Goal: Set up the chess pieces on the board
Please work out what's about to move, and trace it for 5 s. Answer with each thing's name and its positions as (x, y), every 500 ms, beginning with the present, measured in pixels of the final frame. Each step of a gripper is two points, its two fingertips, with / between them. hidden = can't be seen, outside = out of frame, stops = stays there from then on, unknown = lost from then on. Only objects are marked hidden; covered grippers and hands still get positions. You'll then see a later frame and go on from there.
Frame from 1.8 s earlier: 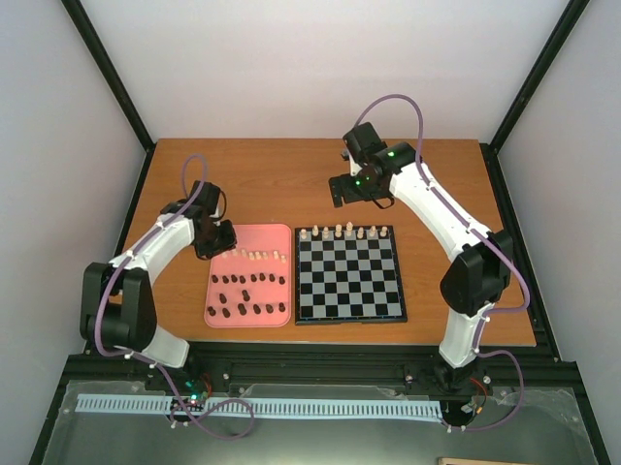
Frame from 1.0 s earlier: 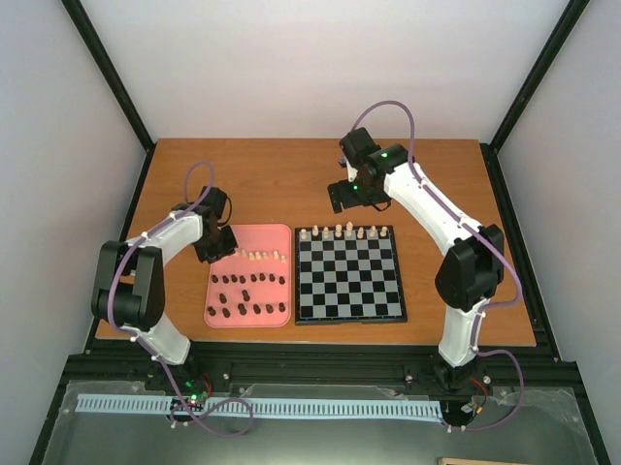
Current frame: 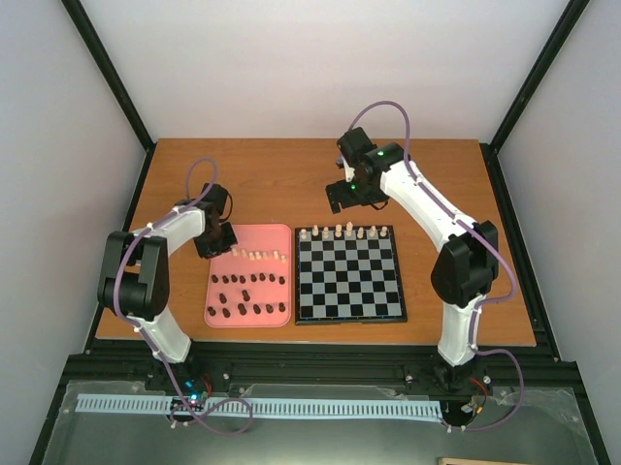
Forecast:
robot's left gripper: (222, 252)/(224, 251) (240, 225)/(243, 224) (282, 240)/(286, 240) (301, 240)/(305, 240) (306, 244)/(310, 244) (305, 247)/(309, 247) (302, 247)/(310, 246) (290, 233)/(305, 232) (233, 253)/(246, 249) (228, 250)/(238, 246) (232, 253)/(241, 248)
robot's right gripper: (333, 207)/(367, 199) (333, 206)/(368, 199) (346, 201)/(381, 196) (360, 202)/(395, 199) (367, 201)/(402, 199) stops

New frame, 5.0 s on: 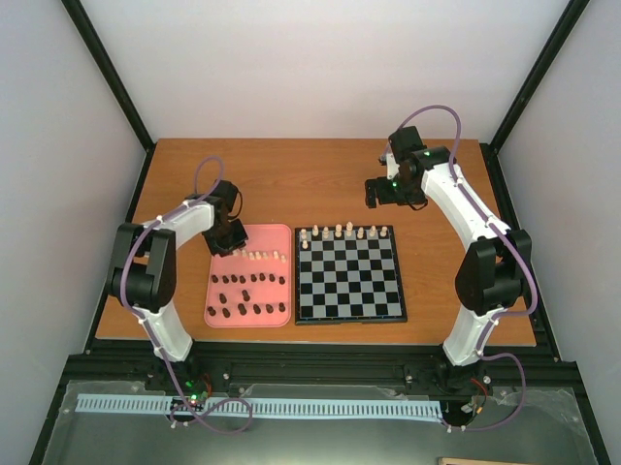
white pawn: (235, 252) (236, 251) (236, 249) (236, 249) (236, 249) (237, 248) (238, 231) hidden (317, 247) (316, 245) (314, 241)
robot's left gripper: (232, 253)/(241, 248) (233, 252)/(239, 249) (231, 239)/(241, 234) (231, 250)/(239, 247) (233, 252)/(240, 248) (235, 250)/(238, 248) (269, 219)/(272, 218) (319, 247)/(322, 247) (318, 249)/(321, 250) (315, 246)/(317, 247) (314, 241)/(317, 241)

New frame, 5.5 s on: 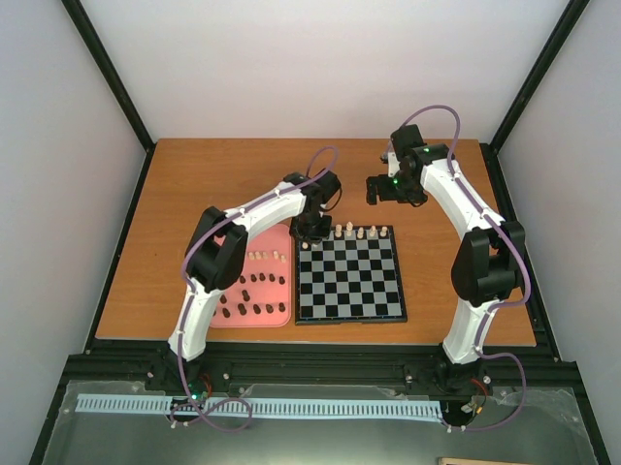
white pawn: hidden hidden (244, 253) (244, 253) (244, 253) (244, 253) (244, 253) (245, 252) (246, 251) (249, 227) hidden
robot's left gripper: (314, 243)/(316, 243) (312, 243)/(318, 244) (314, 243)/(322, 244) (305, 229)/(318, 230) (239, 256)/(253, 253) (238, 254)/(250, 249) (242, 252)/(252, 248) (243, 253)/(251, 250) (244, 252)/(247, 251) (261, 222)/(264, 221) (323, 236)/(327, 237)

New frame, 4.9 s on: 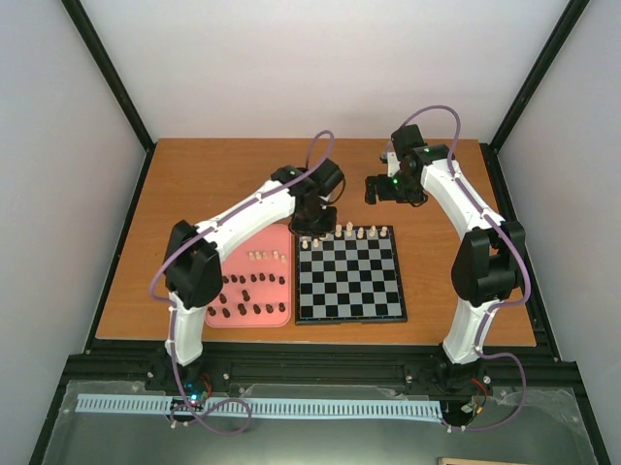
robot's left gripper: (320, 235)/(324, 235) (324, 241)/(328, 242) (325, 244)/(328, 244) (325, 245)/(329, 245) (327, 244)/(330, 244) (325, 243)/(332, 245) (325, 232)/(336, 234) (254, 241)/(266, 239) (250, 248)/(261, 243) (249, 251)/(259, 246) (250, 256)/(259, 251)

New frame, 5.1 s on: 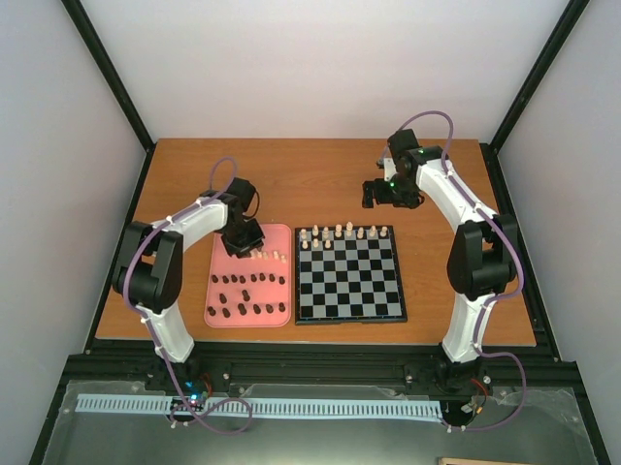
white pawn: (253, 254) (253, 253) (252, 253) (252, 253) (251, 253) (251, 250) (261, 235) (324, 229) (342, 240) (338, 242) (338, 244)
robot's left gripper: (250, 255)/(259, 250) (250, 252)/(259, 247) (248, 253)/(257, 248) (247, 253)/(255, 247) (247, 255)/(255, 250) (250, 253)/(253, 251) (255, 230)/(258, 228) (327, 229)/(331, 229) (341, 239)/(345, 239) (338, 242)/(342, 243) (338, 243)/(341, 244)

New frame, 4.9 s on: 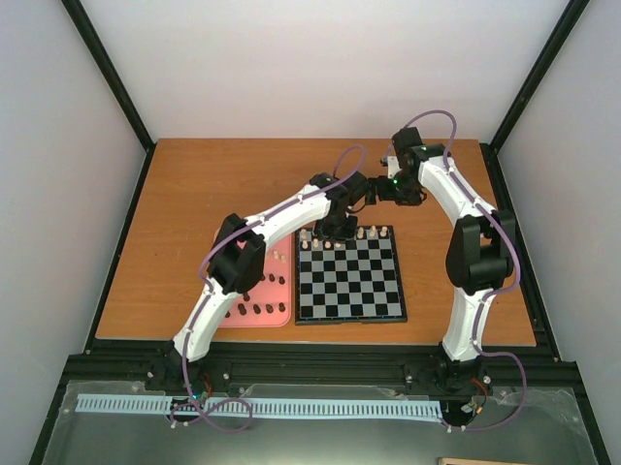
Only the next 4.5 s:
robot's left gripper: (338, 243)/(341, 243) (338, 243)/(341, 244) (336, 242)/(342, 243) (339, 237)/(347, 238) (325, 220)/(336, 221) (244, 249)/(256, 246) (260, 244)/(271, 239) (256, 248)/(267, 244) (257, 251)/(266, 247) (260, 249)/(263, 247)

